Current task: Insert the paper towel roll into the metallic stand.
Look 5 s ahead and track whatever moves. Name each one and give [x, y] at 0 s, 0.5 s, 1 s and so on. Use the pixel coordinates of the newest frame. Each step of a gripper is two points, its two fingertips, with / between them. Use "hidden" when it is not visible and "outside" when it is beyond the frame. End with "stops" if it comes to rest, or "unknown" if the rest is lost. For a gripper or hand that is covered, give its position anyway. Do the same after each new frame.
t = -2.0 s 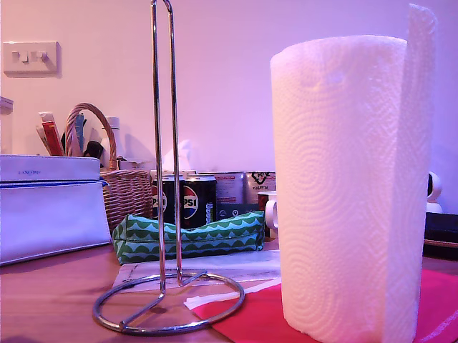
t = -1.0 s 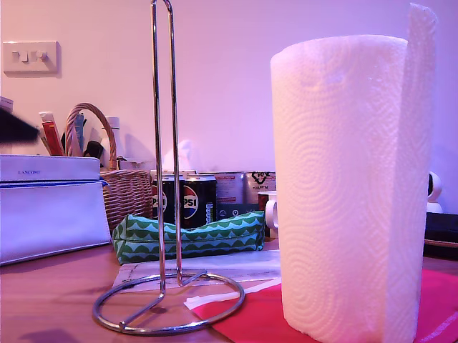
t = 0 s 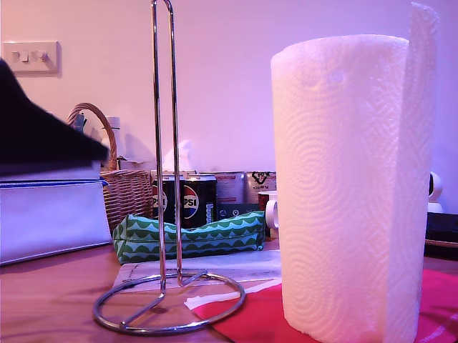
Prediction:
white paper towel roll: [349, 187] [349, 187] [349, 187] [349, 187] [349, 187] [349, 187] [359, 185] [358, 184] [349, 186] stops
left gripper: [106, 157]/[107, 150] [147, 213]/[143, 206] [170, 240]/[164, 233] [180, 247]/[176, 241] stops
right gripper: outside outside outside outside outside [284, 24]/[316, 47] [303, 47]/[336, 62] [300, 48]/[333, 61] [275, 27]/[313, 44] [272, 27]/[316, 47] [277, 37]/[326, 56]

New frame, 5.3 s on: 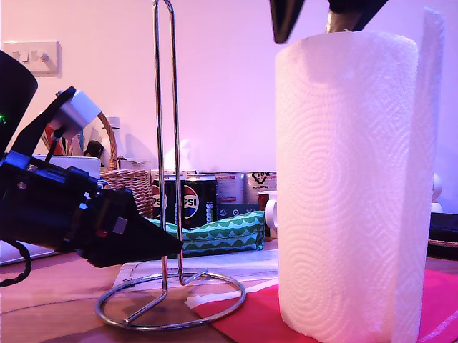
white paper towel roll: [351, 186] [348, 162] [345, 139] [347, 92] [354, 21] [347, 11] [358, 1] [372, 1] [386, 1] [383, 3] [379, 4]
metal wire stand: [170, 186] [170, 186] [170, 186] [160, 179] [140, 164] [127, 154] [169, 146] [169, 156] [169, 166] [177, 144] [185, 121]
left gripper: [182, 247]/[178, 242] [182, 247]/[178, 242] [182, 247]/[178, 242] [165, 242]/[163, 237] [131, 232]/[132, 227] [124, 227]/[127, 222] [137, 201]/[141, 197] [136, 205]/[140, 201] [134, 210]/[138, 206] [148, 181]/[152, 176] [162, 152]/[165, 146]
right gripper: [280, 42]/[331, 61] [292, 44]/[333, 55] [304, 46]/[335, 49] [311, 46]/[336, 46] outside outside outside outside outside outside outside

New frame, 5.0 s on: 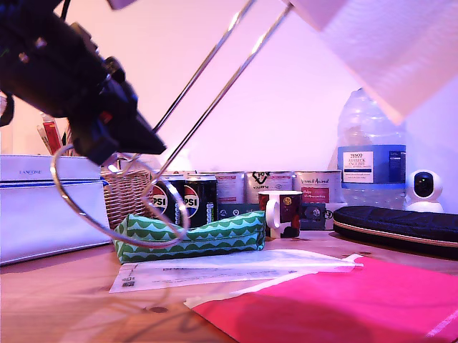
white paper towel roll: [379, 4] [336, 14] [310, 26] [302, 35] [313, 45] [329, 59] [326, 76] [319, 79] [338, 81] [344, 84] [316, 88]
metal wire stand: [185, 121] [202, 101] [215, 90] [224, 89] [247, 101] [273, 127] [270, 167] [266, 170] [309, 166] [329, 164] [301, 169]
pink envelope: [343, 304] [343, 304] [343, 304] [343, 304] [343, 304] [343, 304] [343, 304] [347, 303] [381, 297] [397, 294] [397, 294]
white envelope: [229, 269] [229, 269] [229, 269] [229, 269] [229, 269] [229, 269] [229, 269] [229, 269] [238, 271] [245, 272] [247, 272]
left gripper: [162, 152]/[165, 146] [191, 134]/[193, 128] [206, 125]/[209, 118] [216, 123]/[218, 116] [237, 136]/[239, 130] [260, 166]/[261, 159] [257, 213]/[258, 207] [252, 219]/[253, 212] [232, 256]/[232, 250] [221, 279]/[221, 272] [187, 281]/[188, 274]

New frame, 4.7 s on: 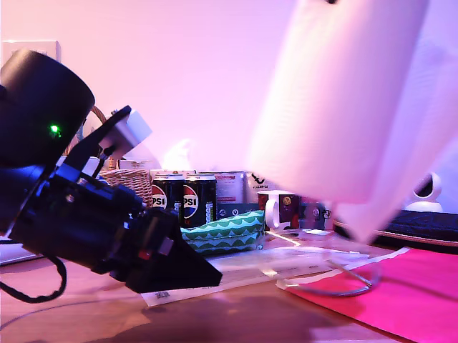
white paper towel roll: [341, 86] [299, 90] [260, 91] [268, 93] [242, 107] [185, 179] stops
metal wire stand: [328, 164] [283, 171] [245, 179] [251, 177] [232, 182] [196, 189] stops
pink envelope: [397, 294] [397, 294] [372, 302] stops
left gripper: [220, 282]/[220, 274] [165, 281]/[167, 274] [142, 244]/[144, 237] [130, 251]/[133, 245] [120, 226]/[122, 221] [120, 222]/[122, 217] [105, 198]/[107, 192] [75, 164]/[77, 159] [50, 123]/[53, 118] [27, 89]/[29, 83] [6, 47]/[8, 39]
right gripper: [331, 3]/[352, 6] outside outside outside outside outside outside [313, 5]/[318, 8] [375, 49]/[379, 53] [439, 92]/[444, 96] outside

